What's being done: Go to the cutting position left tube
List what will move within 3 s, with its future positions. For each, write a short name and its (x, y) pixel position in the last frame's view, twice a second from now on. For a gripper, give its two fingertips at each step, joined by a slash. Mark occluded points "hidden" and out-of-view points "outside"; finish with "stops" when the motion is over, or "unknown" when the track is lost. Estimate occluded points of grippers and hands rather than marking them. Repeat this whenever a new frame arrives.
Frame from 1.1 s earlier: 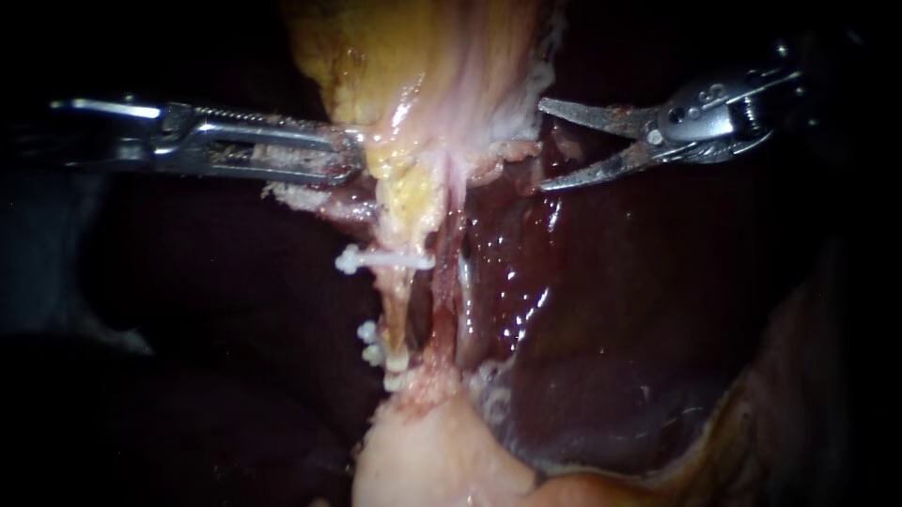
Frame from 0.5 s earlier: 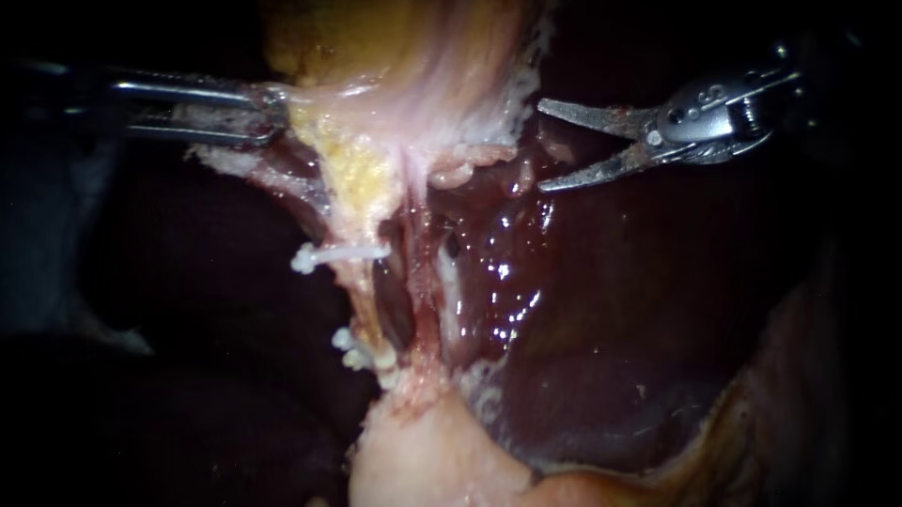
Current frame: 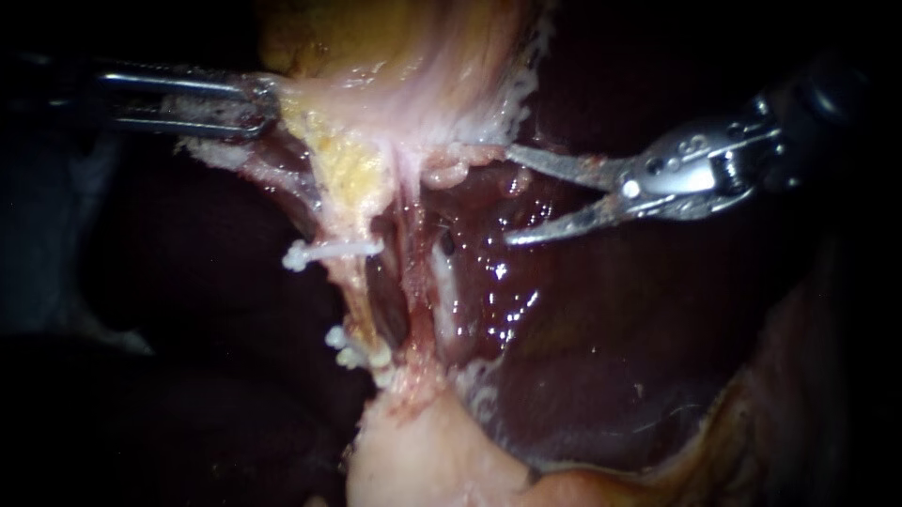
duct with white clips: (351, 268) (351, 268) (351, 268) (351, 270) (349, 274) (345, 283) (341, 292)
right gripper: (500, 149)/(506, 239) (424, 240)/(423, 325) (375, 274)/(373, 353) (338, 279)/(335, 353) (306, 284)/(302, 357) (281, 289)/(277, 367) (257, 294)/(252, 376)

